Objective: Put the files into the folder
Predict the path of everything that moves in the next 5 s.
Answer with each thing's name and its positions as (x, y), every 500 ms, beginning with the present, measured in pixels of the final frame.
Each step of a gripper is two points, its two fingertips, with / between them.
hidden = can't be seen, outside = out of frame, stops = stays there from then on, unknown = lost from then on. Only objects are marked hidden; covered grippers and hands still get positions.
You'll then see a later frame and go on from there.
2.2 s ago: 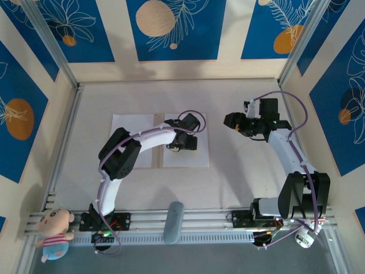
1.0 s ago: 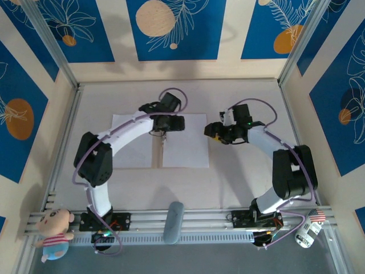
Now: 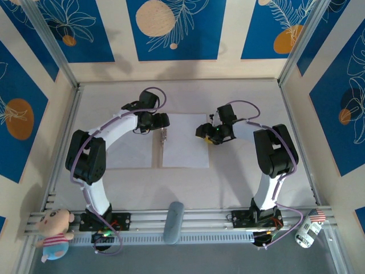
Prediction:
robot's left gripper: (150, 127)/(165, 124) (151, 127)/(166, 124) (151, 127)/(166, 124) (151, 128)/(166, 124) (150, 128)/(166, 124) (151, 126)/(168, 123) (161, 122)/(176, 121) (166, 129)/(179, 127) (147, 128)/(165, 126) (122, 149)/(136, 145) (124, 152)/(133, 150)
robot's right gripper: (196, 135)/(204, 139) (195, 134)/(204, 138) (195, 134)/(203, 137) (195, 133)/(203, 137) (194, 132)/(203, 136) (194, 129)/(202, 133) (194, 120)/(202, 124) (194, 120)/(203, 124) (193, 122)/(202, 125) (194, 121)/(203, 125) (190, 122)/(199, 125)

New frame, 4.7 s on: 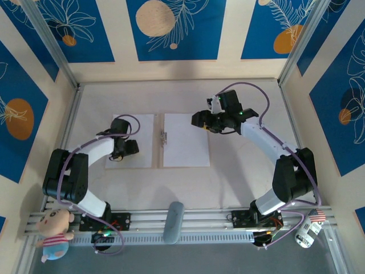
beige folder with metal clip: (157, 141) (161, 140) (169, 137) (172, 137) (176, 136) stops
white paper sheet: (186, 140) (190, 139) (196, 137) (200, 135) (203, 134) stops
robot's left gripper: (122, 153)/(134, 150) (127, 151)/(136, 149) (140, 149)/(148, 146) (145, 148)/(154, 145) stops
robot's right gripper: (192, 123)/(201, 126) (190, 122)/(199, 125) (187, 125)/(196, 128) (176, 128)/(186, 128) (178, 131)/(185, 131) (179, 132)/(183, 132) stops

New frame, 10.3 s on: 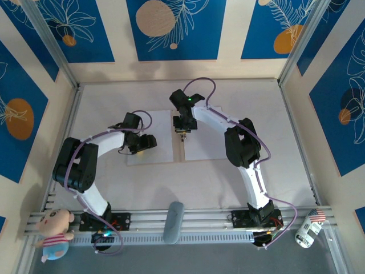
robot's right gripper: (180, 132)/(183, 132) (181, 133)/(183, 133) (182, 135)/(183, 135) (183, 136)/(183, 136) (183, 138)/(184, 138) stops

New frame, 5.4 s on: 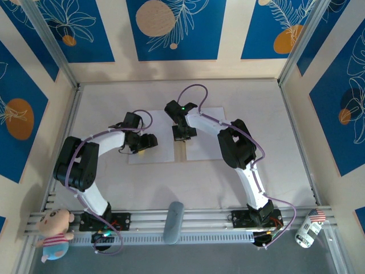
robot's left gripper: (145, 149)/(156, 145) (145, 149)/(156, 145) (145, 149)/(156, 145) (145, 149)/(156, 145) (145, 149)/(156, 145) (145, 149)/(156, 145) (141, 142)/(157, 136) (128, 147)/(147, 143) (124, 162)/(141, 154) (124, 164)/(136, 156) (126, 163)/(135, 157)
robot's right gripper: (185, 139)/(185, 139) (185, 140)/(185, 139) (185, 140)/(185, 140) (185, 139)/(185, 139) (186, 139)/(187, 139) (185, 128)/(188, 128) (198, 120)/(204, 121) (219, 129)/(227, 132) (220, 132)/(228, 135) (217, 136)/(224, 139) (215, 136)/(223, 139)

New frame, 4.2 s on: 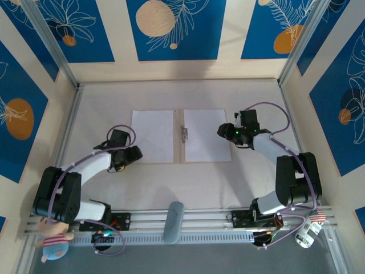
beige folder with metal clip: (179, 136) (179, 136) (179, 136) (182, 135) (187, 132) (186, 131) (149, 118) (154, 119) (162, 119) (167, 122) (170, 123)
white paper sheet: (207, 135) (207, 135) (207, 135) (209, 134) (214, 132) (213, 132) (167, 118) (163, 123) (167, 125) (170, 126) (172, 127)
robot's left gripper: (124, 163)/(138, 156) (124, 163)/(135, 157) (127, 163)/(134, 158) (129, 160)/(133, 156) (136, 152)/(138, 150) (137, 148)/(137, 148) (121, 123)/(121, 123) (138, 121)/(138, 121) (167, 127)/(167, 127) (183, 134)/(183, 134) (190, 140)/(192, 141)

